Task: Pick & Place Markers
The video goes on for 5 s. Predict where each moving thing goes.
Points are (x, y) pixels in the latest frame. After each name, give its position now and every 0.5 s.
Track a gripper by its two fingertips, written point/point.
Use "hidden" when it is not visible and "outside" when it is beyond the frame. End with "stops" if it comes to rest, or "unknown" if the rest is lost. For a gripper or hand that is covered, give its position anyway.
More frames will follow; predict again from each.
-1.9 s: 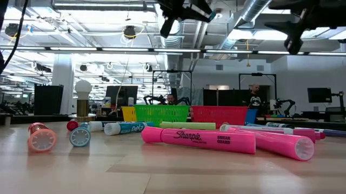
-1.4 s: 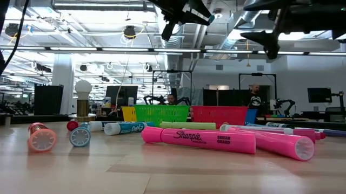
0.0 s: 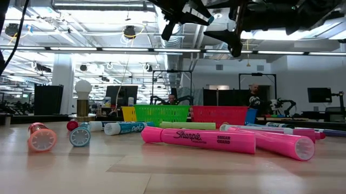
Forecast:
teal-capped marker: (198, 13) (198, 14) (199, 15) (206, 19) (218, 27) (220, 46) (227, 62) (231, 74) (230, 88) (233, 103) hidden
robot's left gripper: (210, 24)/(213, 20) (210, 24)/(212, 20) (210, 24)/(213, 19) (208, 29)/(215, 16) (201, 30)/(211, 12) (180, 13)/outside (160, 25)/(171, 15) (144, 45)/(155, 38) (122, 41)/(130, 31) (114, 42)/(119, 31) (113, 44)/(119, 34)
robot's right gripper: (205, 9)/(203, 32) (205, 14)/(204, 26) (205, 20)/(205, 24) (205, 21)/(205, 24) (205, 22)/(205, 25) (207, 40)/(207, 42) (219, 67)/(219, 69) (226, 72)/(226, 73) (228, 92)/(229, 92) (236, 108)/(236, 108) (238, 118)/(238, 118)

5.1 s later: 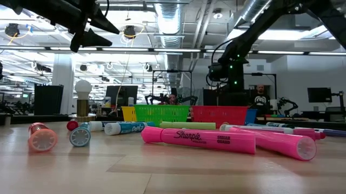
robot's left gripper: (113, 44)/(119, 34) (114, 44)/(119, 33) (114, 44)/(120, 33) (114, 43)/(120, 32) (114, 43)/(120, 32) (117, 40)/(120, 28) (117, 40)/(120, 28) (115, 48)/(118, 37) (115, 51)/(117, 40) (115, 49)/(118, 37) (118, 44)/(120, 31)
robot's right gripper: (237, 119)/(237, 119) (238, 121)/(238, 121) (239, 118)/(239, 117) (231, 100)/(231, 99) (221, 72)/(222, 73) (230, 58)/(231, 61) (258, 70)/(259, 74) (271, 69)/(276, 73) (290, 81)/(299, 82) (307, 108)/(318, 108) (316, 127)/(328, 127)

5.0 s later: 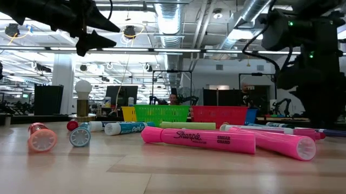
purple-capped marker: (321, 132) (321, 132) (321, 128) (322, 119) (322, 110) (302, 81) (262, 53) (245, 47) (232, 51) (220, 63) (210, 79)
robot's left gripper: (118, 44)/(120, 31) (119, 41)/(121, 28) (119, 40)/(121, 26) (119, 40)/(121, 26) (120, 38)/(121, 24) (120, 38)/(121, 24) (120, 37)/(121, 23) (120, 37)/(121, 23) (120, 36)/(121, 22) (121, 35)/(122, 20) (124, 39)/(125, 25)
robot's right gripper: (316, 127)/(328, 127) (325, 138)/(336, 137) (329, 138)/(334, 138) (324, 133)/(327, 133) (332, 123)/(335, 122) (302, 84)/(304, 84) (262, 56)/(263, 56) (245, 50)/(245, 50) (237, 51)/(237, 51) (222, 66)/(222, 65) (214, 82)/(214, 81)

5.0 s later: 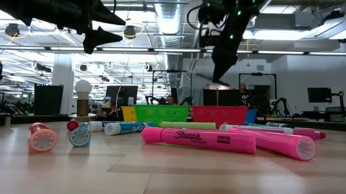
purple-capped marker: (210, 79) (217, 98) hidden hidden hidden hidden hidden hidden hidden hidden hidden
robot's right gripper: (214, 82)/(214, 81) (220, 101)/(220, 100) (221, 112)/(221, 111) (223, 113)/(223, 113) (223, 114)/(222, 112) (220, 87)/(220, 87) (222, 57)/(222, 59) (243, 38)/(242, 44) (218, 20)/(220, 29) (211, 36)/(215, 45) (196, 80)/(202, 87)

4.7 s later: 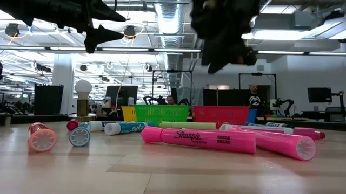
green-capped marker: hidden hidden hidden hidden hidden hidden hidden (199, 80) (215, 48) (223, 39) (220, 64)
pink Sharpie highlighter: (273, 143) (273, 143) (273, 143) (273, 143) (273, 143) (281, 143) (312, 142) stops
robot's right gripper: (205, 64)/(210, 71) (196, 88)/(205, 98) (186, 96)/(201, 109) (184, 106)/(200, 117) (182, 134)/(198, 138) (191, 135)/(196, 136) (188, 129)/(190, 129) (178, 69)/(180, 71) (201, 28)/(202, 30) (215, 35)/(216, 36) (211, 62)/(211, 62)

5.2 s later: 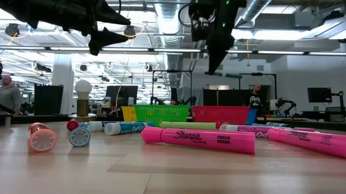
green-capped marker: (218, 74) (217, 91) hidden hidden hidden hidden hidden hidden hidden hidden hidden
robot's right gripper: (210, 74)/(210, 74) (210, 100)/(210, 100) (206, 108)/(206, 108) (206, 108)/(206, 108) (215, 99)/(214, 100) (230, 57)/(231, 60) (275, 64)/(279, 67) (294, 104)/(300, 105) (291, 120)/(298, 122) (288, 134)/(296, 135) (289, 132)/(291, 133)

